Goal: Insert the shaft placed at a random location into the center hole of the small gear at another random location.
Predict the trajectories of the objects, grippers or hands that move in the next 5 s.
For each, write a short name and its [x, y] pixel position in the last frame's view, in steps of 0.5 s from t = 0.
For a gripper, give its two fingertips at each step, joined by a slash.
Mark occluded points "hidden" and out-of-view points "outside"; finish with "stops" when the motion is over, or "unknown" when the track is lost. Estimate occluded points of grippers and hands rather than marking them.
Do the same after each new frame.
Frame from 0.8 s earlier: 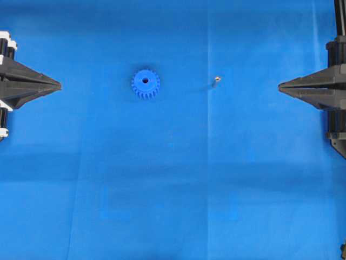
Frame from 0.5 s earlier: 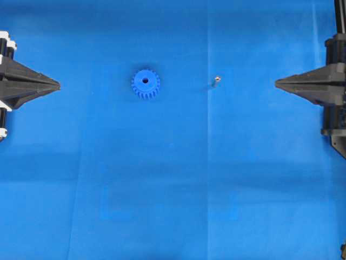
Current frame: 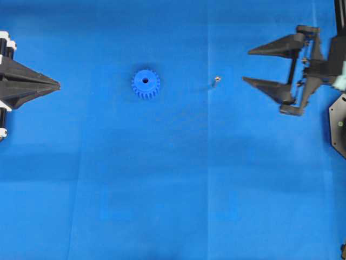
small metal shaft: [217, 81] [217, 81] [217, 81] [217, 79] [218, 76] [214, 70] [189, 71] [163, 72] [141, 74] [139, 72] [142, 68]
robot's right gripper: [245, 81]/[252, 51] [219, 86]/[227, 62] [209, 93]/[217, 71] [212, 82]/[213, 79] [213, 76]/[214, 73] [214, 70]/[214, 68] [182, 71]/[183, 68] [138, 70]/[139, 67] [135, 76]/[136, 74] [134, 77]/[135, 75] [132, 66]/[133, 63]

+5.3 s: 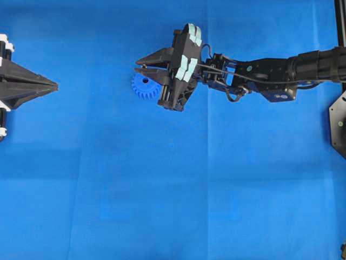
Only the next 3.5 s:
small metal shaft: [144, 68] [143, 73] [142, 70] [142, 71] [143, 76] [145, 79] stops
robot's right gripper: [137, 69]/[138, 66] [137, 74]/[138, 72] [136, 70]/[137, 67] [135, 69]/[136, 66] [137, 76]/[138, 74] [139, 81]/[140, 79] [139, 83]/[140, 80] [136, 94]/[145, 68]

